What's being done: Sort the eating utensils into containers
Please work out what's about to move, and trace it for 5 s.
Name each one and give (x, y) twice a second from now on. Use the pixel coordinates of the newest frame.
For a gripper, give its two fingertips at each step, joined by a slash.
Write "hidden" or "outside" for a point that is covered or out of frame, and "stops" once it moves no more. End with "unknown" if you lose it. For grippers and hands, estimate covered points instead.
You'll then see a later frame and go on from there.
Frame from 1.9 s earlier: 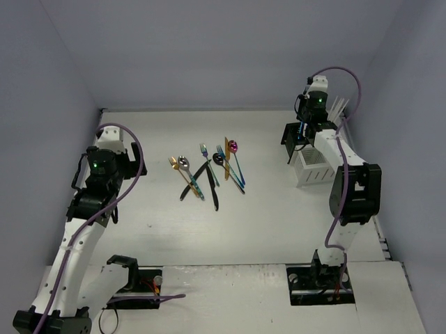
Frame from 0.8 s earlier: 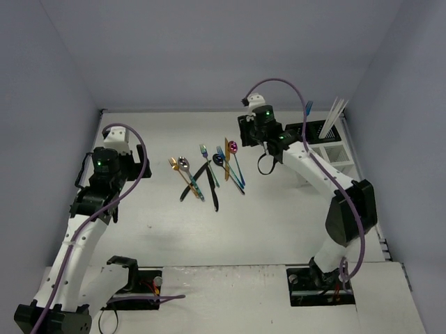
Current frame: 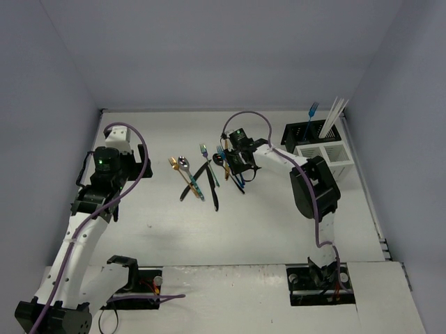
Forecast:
blue fork: (229, 166) (229, 166) (229, 164) (229, 148) (291, 95) (311, 106) hidden hidden (309, 120) stops
robot's left gripper: (125, 162)/(149, 161) (125, 162)/(149, 161) (125, 162)/(149, 161) (125, 162)/(149, 161) (125, 163)/(148, 162) (125, 164)/(149, 163) (128, 165)/(151, 163) (142, 175)/(162, 166) (170, 185)/(186, 177) (182, 179)/(187, 176) (182, 181)/(186, 178)
robot's right gripper: (234, 173)/(237, 171) (232, 172)/(235, 171) (230, 166)/(230, 166) (230, 148)/(230, 148) (294, 86)/(294, 86) (313, 102)/(313, 102) (303, 121)/(306, 122) (298, 106)/(308, 108) (293, 135)/(303, 137) (291, 141)/(301, 143) (290, 144)/(300, 146)

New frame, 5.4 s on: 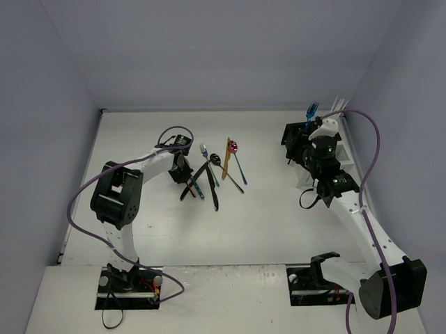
gold fork: (183, 177) (173, 152) (180, 144) (191, 149) (207, 146) (228, 138) (294, 115) (310, 113) (308, 119) stops
robot's left gripper: (185, 180)/(186, 180) (172, 160)/(172, 160) (182, 150)/(182, 150) (192, 156)/(192, 156) (195, 158)/(195, 158) (181, 155)/(199, 161) (163, 173)/(182, 173) (163, 180)/(182, 178) (168, 179)/(187, 175) (196, 166)/(208, 162) (207, 159)/(211, 158)
robot's right gripper: (290, 145)/(300, 147) (264, 146)/(274, 146) (207, 140)/(217, 135) (188, 137)/(198, 131) (195, 131)/(195, 131) (225, 119)/(225, 119) (319, 85)/(319, 85) (315, 101)/(315, 101) (309, 105)/(319, 106) (304, 129)/(315, 132) (297, 140)/(307, 143)

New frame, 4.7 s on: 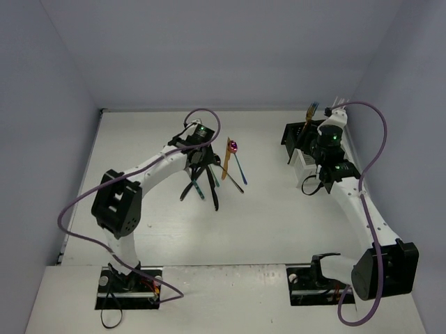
iridescent fork: (209, 164) (209, 164) (209, 164) (209, 164) (209, 164) (211, 162) (212, 160) (213, 157) (223, 147) (231, 149) (237, 150)
robot's left gripper: (203, 163)/(210, 161) (204, 157)/(209, 155) (207, 160)/(210, 159) (213, 162)/(215, 161) (212, 166)/(214, 165) (210, 166)/(213, 164) (211, 165)/(211, 165) (212, 160)/(212, 160) (222, 148)/(222, 148) (231, 153)/(231, 153) (232, 154)/(235, 157)
robot's right gripper: (301, 137)/(311, 140) (296, 140)/(306, 143) (294, 141)/(304, 143) (293, 141)/(304, 144) (293, 141)/(304, 144) (293, 142)/(303, 144) (293, 142)/(303, 144) (289, 142)/(299, 145) (261, 132)/(272, 131) (236, 134)/(246, 130) (237, 132)/(237, 132)

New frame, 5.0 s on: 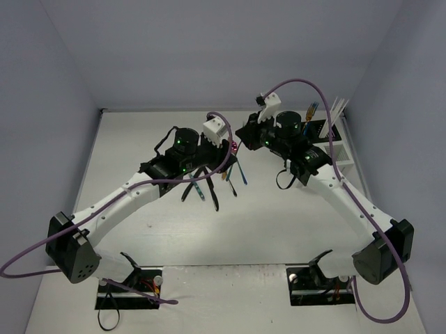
iridescent fork: (237, 150) (292, 110) (311, 106) (310, 115) hidden (308, 120) (308, 120) (308, 120) (308, 120) hidden hidden
iridescent purple spoon: (238, 161) (238, 161) (238, 161) (238, 161) (238, 161) (238, 161) (238, 161) (238, 161) (238, 160) (276, 114) hidden
robot's left gripper: (230, 154)/(235, 158) (169, 149)/(189, 150) (131, 162)/(155, 159) (128, 162)/(153, 158) (125, 162)/(150, 158) stops
robot's right gripper: (238, 132)/(238, 132) (299, 92)/(299, 92) (317, 96)/(317, 96) (312, 106)/(313, 106) (276, 114)/(288, 113) (238, 156)/(247, 153) (235, 164)/(240, 162) (235, 161)/(239, 160) (235, 157)/(235, 157) (262, 113)/(262, 113) (357, 115)/(357, 115)

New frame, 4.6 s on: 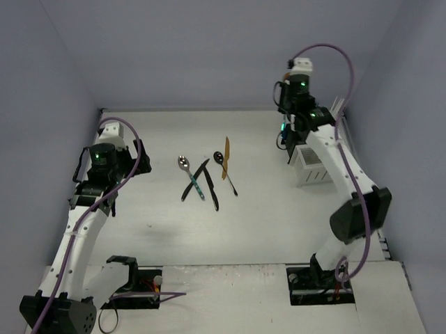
iridescent purple spoon: (285, 103) hidden hidden hidden (341, 145) (341, 145) (341, 145) (341, 145) (341, 145) (341, 145) hidden
black spoon: (225, 173) (225, 173) (225, 173) (225, 173) (225, 173) (225, 173) (225, 173) (225, 172) (225, 172) (232, 147) hidden
robot's right gripper: (286, 100)/(286, 100) (361, 117)/(361, 117) (351, 129)/(351, 129) (324, 128)/(332, 132) (255, 126)/(266, 125) (227, 173)/(235, 170) (227, 177)/(234, 173) (227, 180)/(232, 177) (228, 176)/(228, 176) (245, 139)/(245, 139) (343, 113)/(343, 113)

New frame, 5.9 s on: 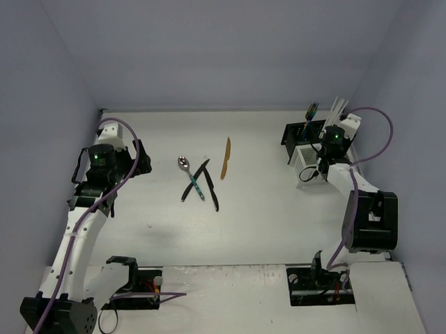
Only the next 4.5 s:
silver spoon with teal handle: (191, 177) (191, 177) (191, 177) (191, 177) (191, 177) (208, 158) (256, 106) hidden hidden hidden
robot's right gripper: (338, 143)/(342, 144) (288, 117)/(299, 118) (205, 171)/(214, 165) (185, 173)/(194, 167) (186, 173)/(189, 171) (188, 162)/(189, 161) (302, 90)/(303, 90) (361, 107)/(362, 108) (353, 125)/(354, 125) (344, 127)/(345, 128)

